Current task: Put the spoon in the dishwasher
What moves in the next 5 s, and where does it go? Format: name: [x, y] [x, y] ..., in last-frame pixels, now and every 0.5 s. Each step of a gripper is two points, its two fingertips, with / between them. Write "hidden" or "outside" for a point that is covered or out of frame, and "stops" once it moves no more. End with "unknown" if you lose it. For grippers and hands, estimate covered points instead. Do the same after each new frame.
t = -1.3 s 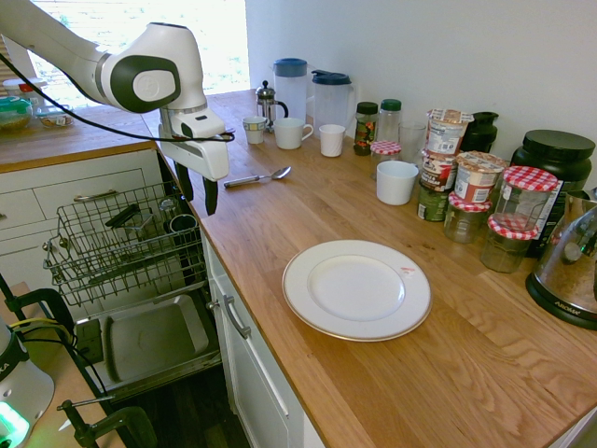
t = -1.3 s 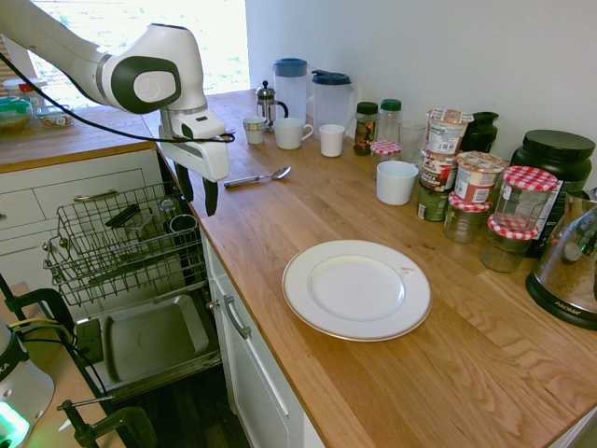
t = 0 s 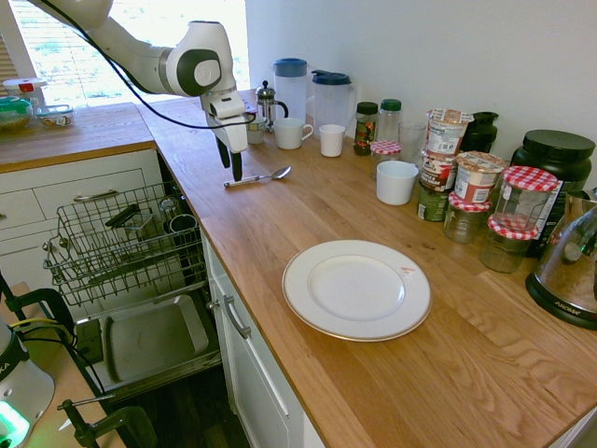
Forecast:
metal spoon: [258, 177] [258, 177] [258, 177] [258, 177] [258, 177] [259, 178] [261, 176] [229, 154] [166, 147] [149, 154] [130, 185]
gripper: [238, 180]/[228, 168] [253, 184]/[245, 172] [263, 186]/[256, 174] [266, 186]/[259, 175] [264, 185]/[259, 176] [266, 184]/[263, 179] [266, 179]/[265, 178] [236, 154]/[236, 153] [167, 149]/[167, 149] [158, 154]/[158, 153] [127, 173]/[127, 172]

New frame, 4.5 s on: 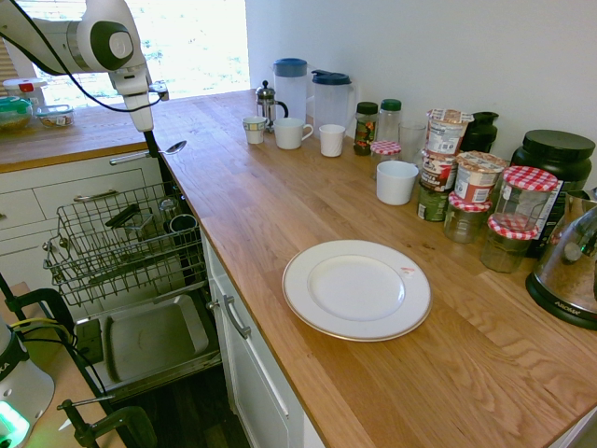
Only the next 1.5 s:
metal spoon: [148, 154] [128, 188] [108, 221] [113, 241]
gripper: [157, 154]/[157, 154] [125, 175]/[125, 174] [116, 217]/[116, 217] [121, 246]/[121, 246]

